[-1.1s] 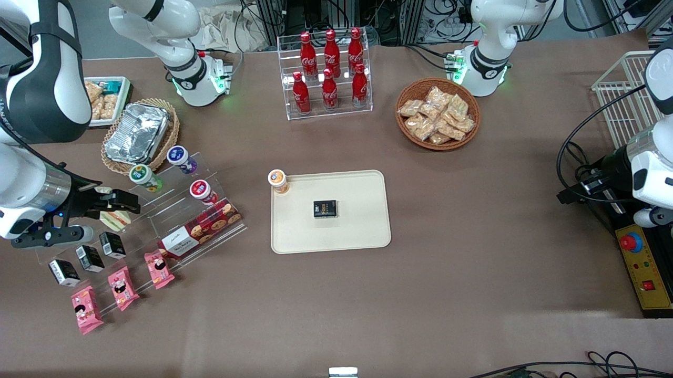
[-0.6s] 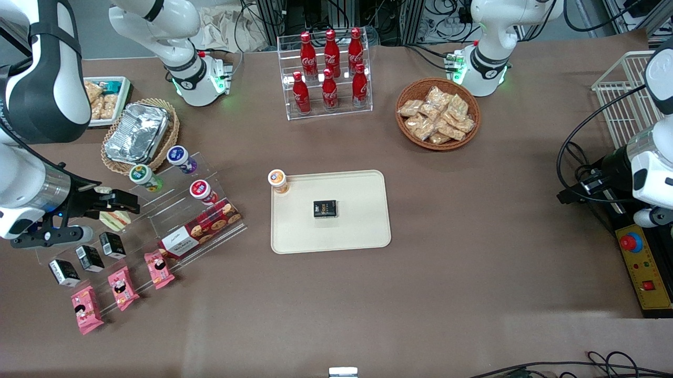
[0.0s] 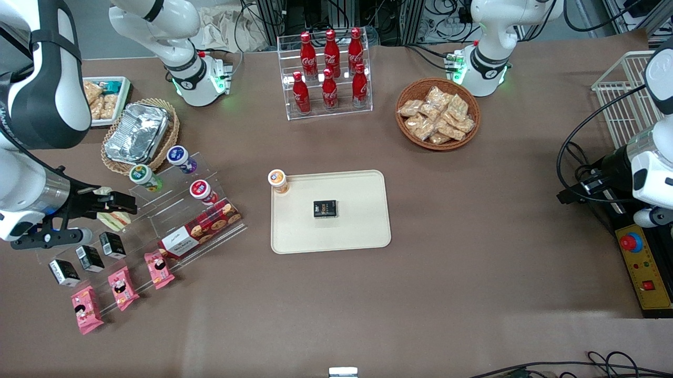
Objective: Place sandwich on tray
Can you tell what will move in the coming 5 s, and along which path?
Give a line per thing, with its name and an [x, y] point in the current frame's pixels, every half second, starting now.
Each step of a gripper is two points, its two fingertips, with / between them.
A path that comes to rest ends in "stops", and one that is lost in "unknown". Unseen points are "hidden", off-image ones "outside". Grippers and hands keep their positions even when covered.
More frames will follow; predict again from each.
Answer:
wrapped sandwich: [108, 209] [108, 209] [108, 209] [108, 209] [108, 209] [108, 209] [103, 212] [119, 222] [195, 230] [271, 238] [295, 236]
gripper: [99, 215]/[135, 210] [90, 218]/[126, 207] [79, 224]/[110, 208] [86, 221]/[111, 201] [90, 213]/[114, 193] [88, 208]/[107, 190] [91, 205]/[99, 198] [70, 219]/[76, 213] [146, 228]/[150, 221] [250, 234]/[252, 228] [294, 246]/[296, 240]

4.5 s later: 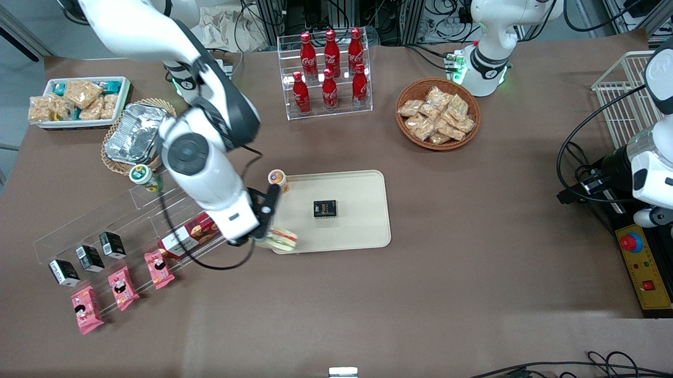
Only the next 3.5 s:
wrapped sandwich: [277, 238] [297, 236] [318, 233] [325, 234] stops
gripper: [255, 236]/[257, 230] [297, 244]/[299, 239] [318, 230]/[318, 225] [316, 233]/[320, 220] [309, 243]/[320, 218] [265, 241]/[285, 215] [185, 229]/[214, 205] [125, 220]/[160, 202]

